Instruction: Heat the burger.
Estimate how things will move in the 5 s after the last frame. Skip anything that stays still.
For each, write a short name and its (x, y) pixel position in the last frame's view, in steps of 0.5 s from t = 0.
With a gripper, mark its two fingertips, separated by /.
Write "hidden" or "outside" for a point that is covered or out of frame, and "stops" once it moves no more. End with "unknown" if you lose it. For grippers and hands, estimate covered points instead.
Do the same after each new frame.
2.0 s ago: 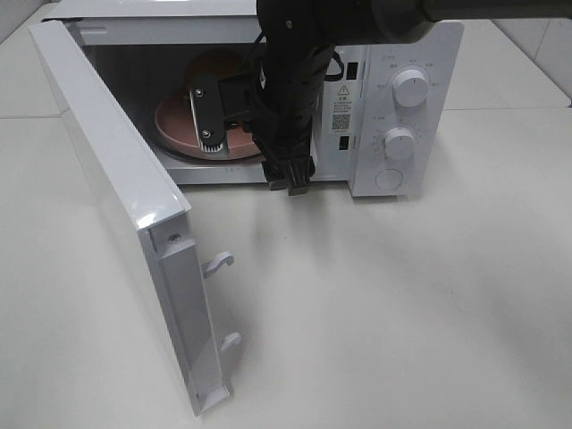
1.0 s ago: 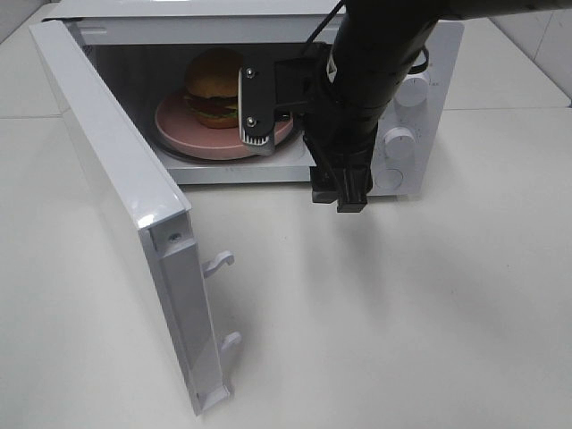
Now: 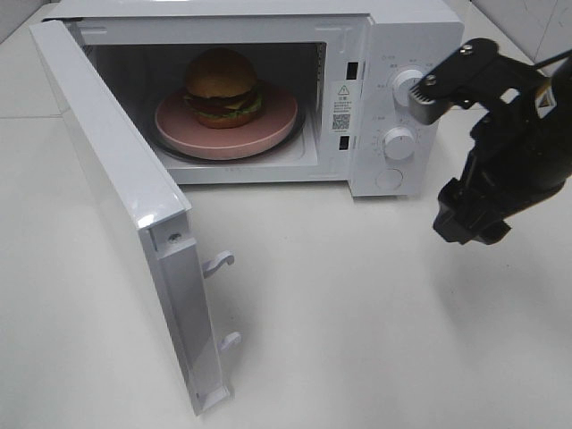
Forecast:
right gripper: (478, 238)/(447, 232) (532, 237)/(515, 200) outside outside outside outside outside outside outside outside outside

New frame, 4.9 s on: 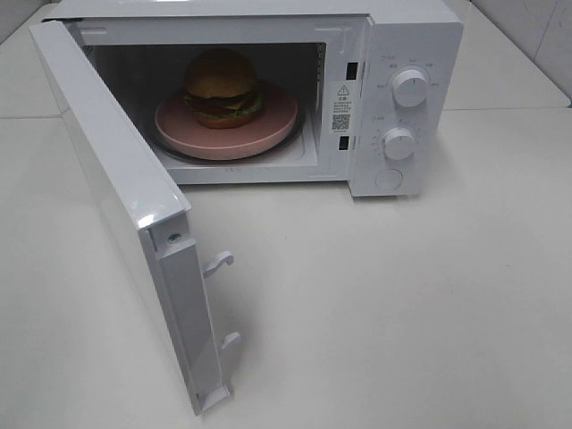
white microwave door: (128, 202) (128, 202) (128, 202) (128, 202) (128, 202) (128, 202) (128, 202) (157, 189) (190, 168) (208, 149) (218, 130)
left gripper: outside outside outside outside outside (4, 138)/(12, 141) (38, 131)/(46, 135) (71, 127)/(80, 131) (84, 120)/(93, 123) (107, 103)/(116, 106) (120, 87)/(129, 90)

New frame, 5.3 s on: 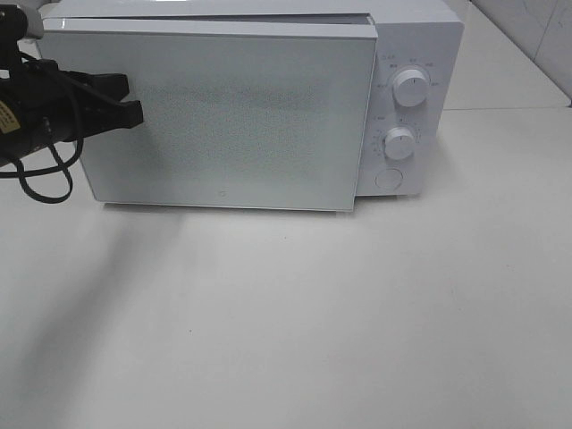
left gripper: (117, 81)/(126, 84) (126, 86)/(135, 88) (175, 92)/(184, 94) (236, 85)/(245, 88) (263, 67)/(272, 69) (248, 57)/(257, 60) (195, 79)/(206, 83) (97, 115)/(108, 118) (0, 179)/(9, 182) outside outside

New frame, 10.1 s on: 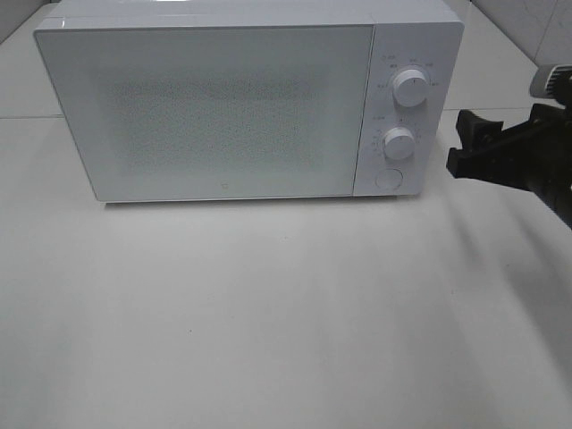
right gripper: (464, 118)/(536, 112) (412, 145)/(481, 141) (389, 149)/(453, 147) (377, 147)/(439, 145) (368, 144)/(430, 143) (366, 142)/(426, 141) (372, 141)/(422, 141) (383, 141)/(416, 140) (385, 139)/(415, 143) (393, 130)/(405, 155) (402, 128)/(395, 159)

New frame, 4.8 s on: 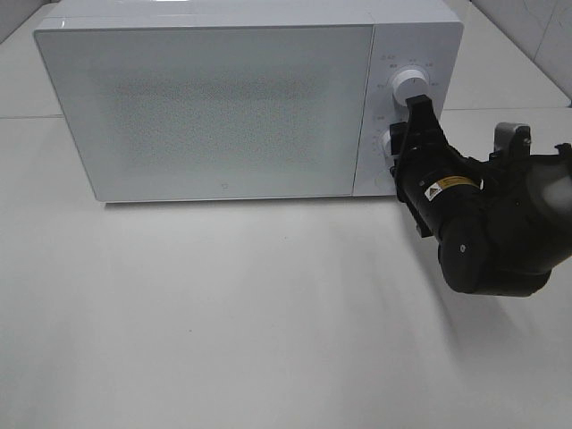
right gripper: (399, 127)/(397, 159) (405, 129)/(391, 159) (408, 127)/(386, 164) (408, 122)/(381, 172) (418, 130)/(388, 184) (442, 138)/(414, 197) (463, 108)/(467, 175) (463, 100)/(509, 143) (426, 189)/(507, 149) (513, 210)/(568, 174) outside

